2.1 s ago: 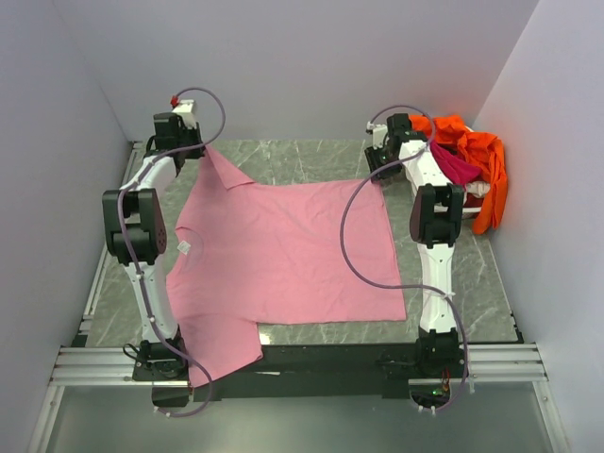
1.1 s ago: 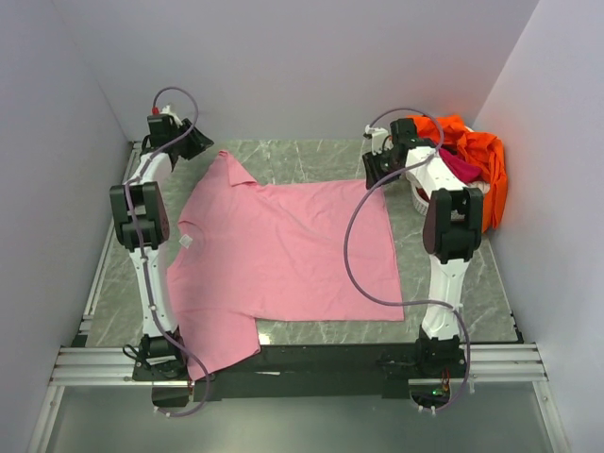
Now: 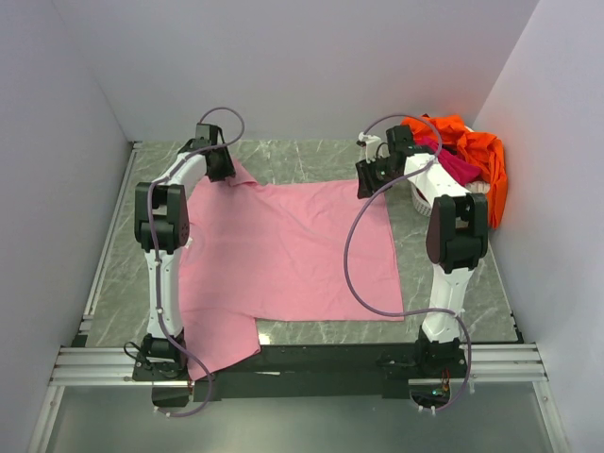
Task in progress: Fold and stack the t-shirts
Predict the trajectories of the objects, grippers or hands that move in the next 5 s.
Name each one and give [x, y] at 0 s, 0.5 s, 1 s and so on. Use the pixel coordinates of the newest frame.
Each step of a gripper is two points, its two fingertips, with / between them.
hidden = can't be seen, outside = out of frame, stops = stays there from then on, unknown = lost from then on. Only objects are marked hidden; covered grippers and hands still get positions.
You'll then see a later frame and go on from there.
robot's left gripper: [225, 179]/[235, 176] [228, 180]/[235, 178] [230, 180]/[237, 178] [230, 181]/[237, 179] [229, 182]/[236, 180] [232, 183]/[236, 181] [246, 153]/[246, 153] [242, 151]/[254, 143] [208, 146]/[219, 144] [213, 162]/[221, 162] [210, 181]/[211, 181]

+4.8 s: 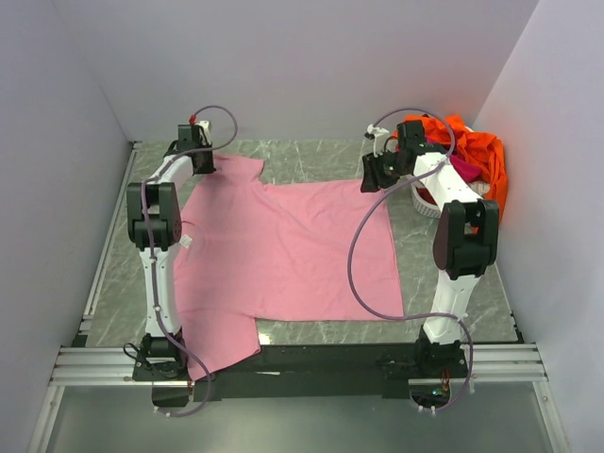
pink t-shirt: [271, 255] [271, 255] [271, 255] [271, 255] [271, 255] [270, 253] [270, 253] [270, 253] [270, 253] [273, 244] [279, 228]
robot's left gripper: [212, 170]/[213, 170] [205, 179]/[214, 177] [199, 166]/[209, 162] [202, 163]/[210, 160] [209, 163]/[209, 163] [206, 135]/[206, 135] [206, 130]/[206, 130] [208, 129]/[208, 129] [209, 129]/[209, 129] [210, 129]/[210, 129] [203, 117]/[203, 117]
robot's right gripper: [362, 190]/[369, 187] [361, 189]/[369, 185] [361, 189]/[368, 185] [361, 189]/[368, 186] [361, 190]/[369, 186] [364, 190]/[371, 186] [379, 183]/[388, 180] [374, 180]/[383, 177] [374, 181]/[383, 177] [377, 181]/[377, 181] [378, 153]/[378, 153]

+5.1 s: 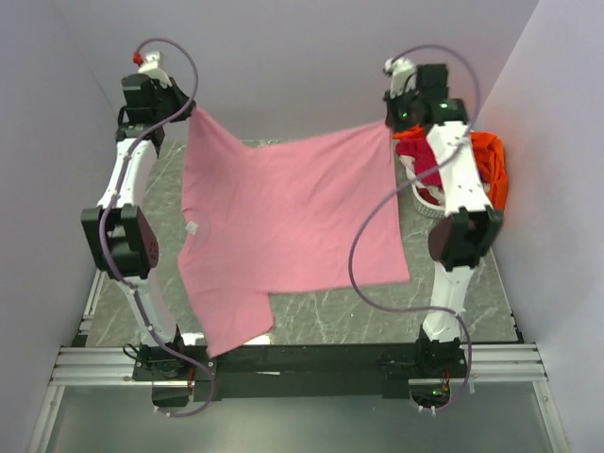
pink t-shirt: [280, 224] [289, 124] [291, 201] [287, 260] [281, 267] [281, 246] [281, 240] [280, 234] [278, 229] [282, 245] [287, 262]
robot's left gripper: [195, 102]/[195, 102] [117, 36]/[117, 36] [50, 38]/[50, 38] [154, 115]/[154, 115] [190, 173]/[190, 173] [184, 146]/[184, 146] [184, 134]/[184, 134] [184, 120]/[184, 120] [181, 129]/[181, 129] [117, 71]/[117, 71] outside
robot's right gripper: [386, 124]/[386, 124] [455, 81]/[455, 81] [511, 98]/[511, 98] [406, 135]/[406, 135] [368, 172]/[368, 172] [371, 149]/[371, 149] [372, 149]/[372, 149] [372, 147]/[372, 147] [375, 149]/[375, 149] [421, 89]/[421, 89] [600, 130]/[600, 130]

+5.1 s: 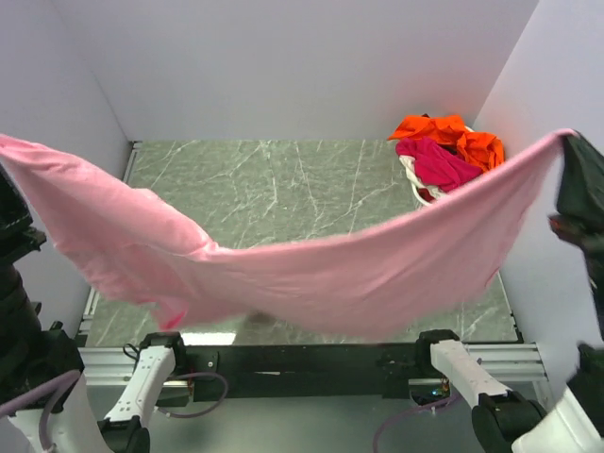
pink t-shirt: [288, 267] [289, 275] [288, 253] [286, 250] [284, 249] [285, 252] [285, 255] [286, 258] stops
robot's left gripper: outside [145, 119]/[145, 119] [186, 157]/[186, 157] [184, 141]/[184, 141] [185, 150]/[185, 150] [182, 161]/[182, 161] [184, 174]/[184, 174] [190, 187]/[190, 187] [200, 195]/[200, 195] [198, 202]/[198, 202] [202, 213]/[202, 213]
robot's right gripper: [564, 117]/[564, 117] [411, 127]/[411, 127] [367, 152]/[367, 152] [369, 146]/[369, 146] [372, 150]/[372, 150] [377, 152]/[377, 152] [378, 158]/[378, 158] [381, 170]/[381, 170] [385, 172]/[385, 172] [386, 180]/[386, 180] [390, 179]/[400, 173]

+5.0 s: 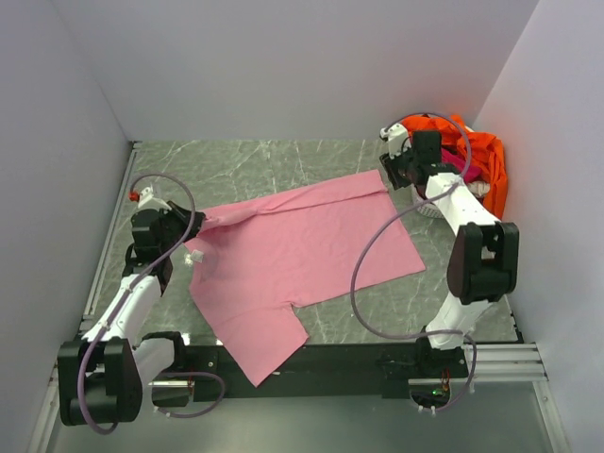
pink t-shirt: [287, 262] [287, 262] [287, 262] [287, 262] [287, 262] [287, 262] [287, 262] [287, 262] [286, 261] [283, 257] [279, 248]
robot's left gripper: [203, 214]/[203, 214] [217, 248]/[229, 239] [224, 219]/[239, 212] [226, 225]/[238, 221] [240, 225]/[240, 225] [259, 235]/[268, 234] [248, 210]/[251, 210] [211, 214]/[224, 212] [210, 219]/[210, 219] [207, 207]/[207, 207] [206, 196]/[206, 196]
robot's right gripper: [390, 179]/[399, 173] [382, 188]/[391, 182] [364, 212]/[371, 205] [361, 219]/[368, 213] [364, 218]/[371, 211] [368, 216]/[376, 210] [369, 220]/[376, 213] [339, 289]/[336, 273] [336, 244]/[338, 239] [355, 217]/[359, 214] [362, 189]/[363, 189]

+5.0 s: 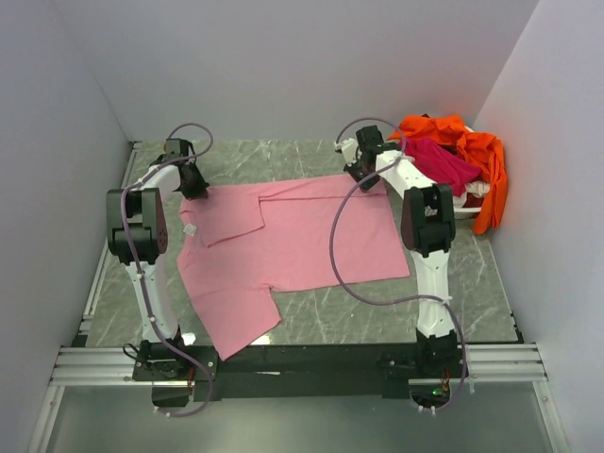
pink t-shirt: [278, 247] [278, 243] [279, 237] [281, 234] stops
robot's left gripper: [206, 196]/[206, 196] [207, 192]/[207, 192] [209, 185]/[209, 185] [198, 167]/[213, 157] [224, 211]/[245, 206] [231, 311]/[248, 301] [221, 337]/[231, 327] [219, 344]/[228, 332] [224, 333]/[224, 332] [228, 314]/[229, 313] [233, 307]/[233, 307]
robot's right gripper: [363, 190]/[364, 190] [370, 184]/[370, 184] [376, 174]/[376, 174] [374, 149]/[375, 148] [349, 185]/[357, 171] [357, 251]/[364, 239] [361, 248]/[369, 236] [366, 246]/[374, 235] [369, 250]/[376, 239] [399, 282]/[399, 270] [406, 266]/[405, 257]

